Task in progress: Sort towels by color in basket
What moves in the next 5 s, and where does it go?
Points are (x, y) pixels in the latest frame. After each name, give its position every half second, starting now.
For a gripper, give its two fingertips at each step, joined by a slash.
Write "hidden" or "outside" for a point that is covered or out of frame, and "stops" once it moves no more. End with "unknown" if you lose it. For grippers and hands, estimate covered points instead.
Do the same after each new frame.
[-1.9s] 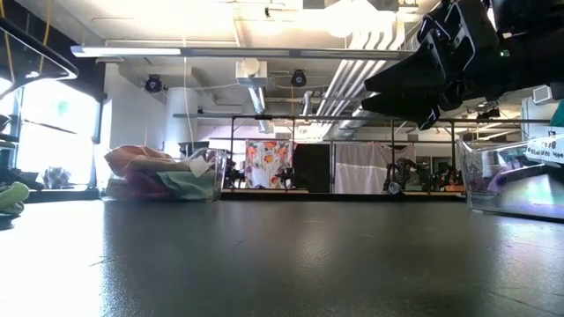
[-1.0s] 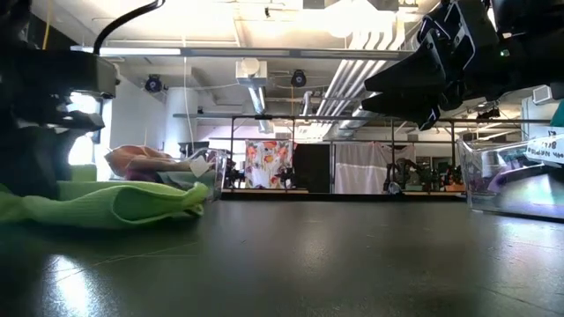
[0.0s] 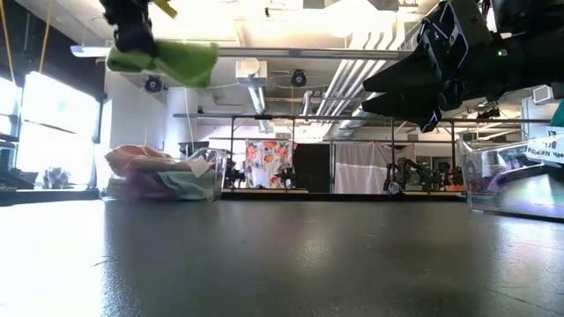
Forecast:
green towel: (166, 62) (177, 114) (173, 156) (160, 162) stops
left gripper: (150, 60)/(156, 57) (167, 110)/(172, 108) (163, 157)/(169, 155) (151, 163)/(156, 162) (176, 142)/(180, 141) (190, 142)/(194, 141) (190, 158)/(195, 156) (160, 146)/(164, 145) (148, 167)/(153, 166) (148, 161)/(153, 160) (171, 127)/(174, 126)
right gripper: (363, 85)/(361, 106) (363, 85)/(361, 106) (363, 85)/(361, 106) (362, 85)/(361, 107) (362, 85)/(361, 107) (362, 86)/(361, 108) (362, 86)/(361, 108) (362, 86)/(361, 108) (362, 86)/(361, 108) (362, 87)/(362, 109) (369, 65)/(364, 88)

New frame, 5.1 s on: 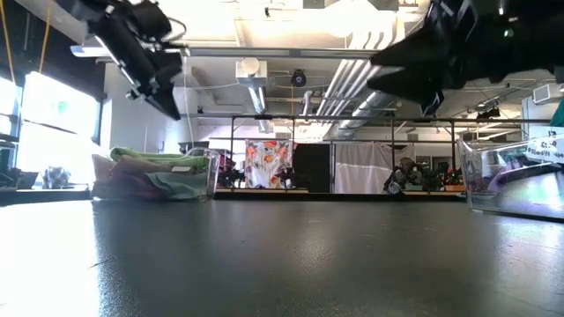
left gripper: (176, 120)/(180, 118) (170, 88)/(173, 85) (165, 56)/(166, 53) (152, 49)/(152, 46) (145, 49)/(145, 46) (141, 62)/(142, 58) (137, 69)/(138, 65) (134, 71)/(135, 67) (128, 69)/(129, 66) (125, 67)/(126, 64) (139, 71)/(139, 68)
right gripper: (370, 60)/(365, 83) (404, 39)/(396, 60) (437, 17)/(426, 38) (447, 8)/(434, 29) (458, 6)/(444, 28) (470, 16)/(454, 36) (462, 52)/(450, 71) (463, 56)/(450, 74) (452, 83)/(448, 90) (447, 84)/(447, 88) (448, 74)/(448, 78)

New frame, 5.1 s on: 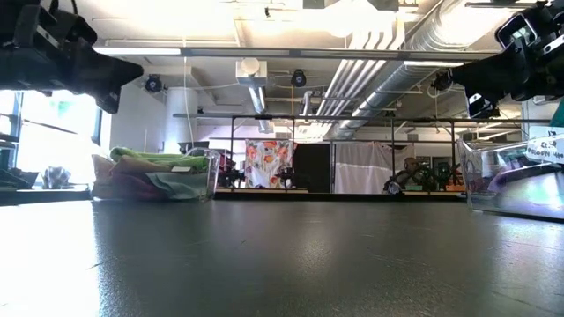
left gripper: (143, 72)/(143, 69) (136, 70)/(137, 67) (144, 91)/(145, 87) (144, 96)/(145, 92) (144, 97)/(145, 94) (143, 99)/(144, 95) (139, 96)/(140, 92) stops

